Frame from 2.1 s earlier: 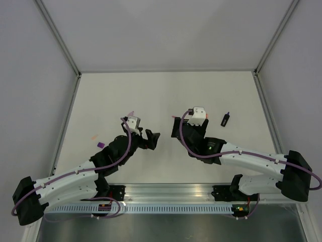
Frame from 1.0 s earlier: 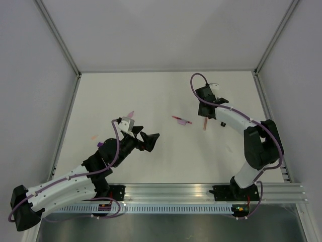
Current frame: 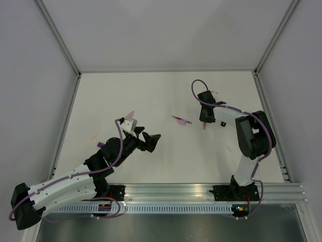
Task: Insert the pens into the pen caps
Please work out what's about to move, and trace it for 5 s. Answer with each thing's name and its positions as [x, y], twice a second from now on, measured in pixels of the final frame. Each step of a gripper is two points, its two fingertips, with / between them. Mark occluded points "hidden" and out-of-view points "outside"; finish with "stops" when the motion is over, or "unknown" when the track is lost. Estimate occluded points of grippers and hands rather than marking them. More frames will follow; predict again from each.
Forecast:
orange highlighter pen: [205, 122] [200, 123] [185, 119] [176, 125] [169, 131] [166, 134] [162, 133] [148, 128] [137, 127] stops
robot's left gripper: [145, 127]/[159, 134] [151, 129]/[164, 137] [163, 137]/[173, 146] [167, 136]/[174, 146] [167, 137]/[172, 146] [168, 140]/[170, 144] [169, 142]/[170, 142] [149, 130]/[150, 131] [140, 128]/[140, 129] [144, 132]/[145, 133] [147, 132]/[148, 132]
robot's right gripper: [206, 121]/[206, 121] [202, 122]/[202, 122] [185, 118]/[186, 118] [177, 124]/[177, 124] [168, 131]/[168, 131] [164, 135]/[164, 135] [163, 136]/[165, 133] [185, 111]/[199, 113] [195, 111]/[211, 114] [232, 110]/[245, 119] [229, 123]/[243, 126]

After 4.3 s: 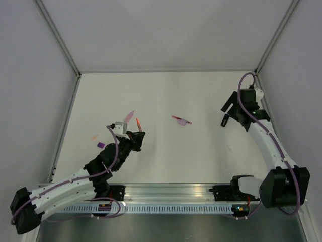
orange highlighter pen: [140, 129] [139, 128] [138, 127] [136, 127] [135, 125] [137, 126] [144, 128] [150, 129] [157, 131] [161, 132] [160, 130]
robot's left gripper: [143, 131]/[144, 131] [147, 132]/[147, 132] [143, 129]/[144, 130] [138, 129]/[139, 129] [138, 127]/[139, 127] [139, 129]/[139, 129] [143, 130]/[143, 130] [157, 134]/[157, 135] [164, 138]/[165, 139] stops
robot's right gripper: [225, 109]/[238, 117] [233, 110]/[246, 115] [204, 115]/[217, 115] [174, 108]/[186, 109] [177, 103]/[190, 101] [177, 116]/[189, 113] [178, 106]/[189, 103] [172, 116]/[178, 109] [167, 129]/[168, 119] [157, 133]/[157, 130] [156, 130]/[156, 130]

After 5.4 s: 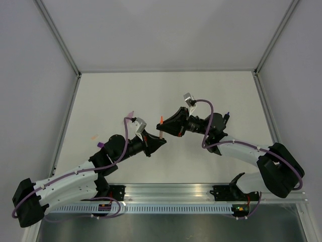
orange highlighter pen: [161, 129] [162, 128] [162, 128] [165, 118] [180, 111] [190, 111] [191, 111] stops
robot's left gripper: [166, 140]/[166, 140] [166, 139]/[166, 139] [166, 139]/[166, 139] [160, 135]/[169, 143] [137, 121]/[149, 117] [95, 132]/[96, 119] [93, 140]/[91, 129] [94, 141]/[92, 132] [94, 142]/[93, 135] [93, 139]/[93, 138] [97, 125]/[97, 125]
robot's right gripper: [157, 127]/[157, 126] [158, 130]/[157, 128] [156, 131]/[156, 130] [156, 124]/[156, 124] [181, 108]/[182, 108] [187, 111]/[187, 111] stops

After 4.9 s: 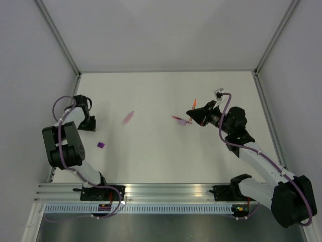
orange highlighter pen: [193, 111] [197, 112] [204, 116] [211, 120] [213, 122] stops
robot's left gripper: [95, 130]/[95, 130] [137, 110]/[137, 110] [145, 127]/[145, 127] [143, 142]/[143, 142] [141, 141]/[142, 146] [140, 129]/[146, 144] [142, 97]/[158, 105] [137, 117]/[149, 104] [137, 141]/[139, 132] [138, 147]/[140, 138] [139, 147]/[141, 139]
robot's right gripper: [188, 112]/[188, 111] [190, 113]/[191, 112] [204, 117]/[204, 117] [205, 120]/[206, 120] [207, 122]/[208, 121] stops

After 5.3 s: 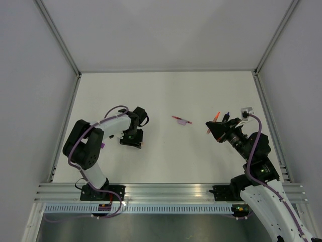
orange highlighter pen: [213, 123] [212, 123] [179, 127] [168, 131] [163, 143] [163, 143] [163, 142] [165, 141] [165, 140] [168, 140] [169, 140]
translucent orange pen cap: [140, 144] [140, 145] [141, 114] [148, 107] [156, 119] [159, 121] [160, 121] [161, 123] [162, 124] [165, 129] [168, 130]
robot's left gripper: [139, 148]/[140, 142] [140, 146]/[140, 146] [140, 118]/[140, 118] [150, 109]/[150, 109] [158, 120]/[158, 120] [160, 121]/[160, 121] [162, 123]/[162, 123] [162, 123]/[162, 123] [163, 125]/[163, 125] [167, 129]/[167, 129] [171, 131]/[171, 133]
robot's right gripper: [207, 122]/[208, 122] [206, 123]/[207, 122] [180, 127]/[181, 127] [163, 134]/[164, 134] [158, 148]/[158, 147] [158, 147]/[158, 146] [159, 145]/[159, 145] [160, 144]/[160, 143] [160, 143]/[160, 143] [163, 143]/[163, 142] [164, 143]/[164, 142]

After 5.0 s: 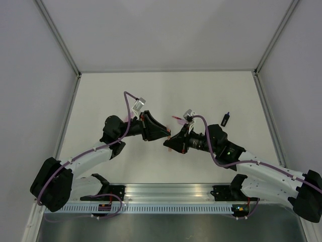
orange highlighter pen: [169, 140] [167, 142] [166, 143] [166, 139] [166, 127] [168, 119] [165, 120] [164, 128] [163, 134] [161, 138] [159, 136]
translucent orange pen cap: [168, 130] [166, 132] [165, 133] [164, 129] [162, 117] [164, 110] [162, 109] hidden hidden [159, 128] [155, 128]
robot's left gripper: [171, 130]/[171, 133] [171, 131]/[171, 137] [168, 129]/[169, 134] [170, 129]/[170, 129] [166, 114]/[166, 114] [169, 105]/[169, 105] [164, 106]/[164, 106] [165, 114]/[165, 114] [166, 121]/[166, 121] [162, 124]/[162, 124] [159, 122]/[159, 122]
robot's right gripper: [164, 143]/[164, 142] [162, 145]/[163, 144] [161, 147]/[161, 146] [162, 143]/[163, 142] [161, 128]/[162, 127] [163, 116]/[164, 116] [158, 117]/[158, 116] [157, 124]/[159, 120] [157, 133]/[159, 129] [157, 136]/[159, 131] [155, 140]/[155, 140]

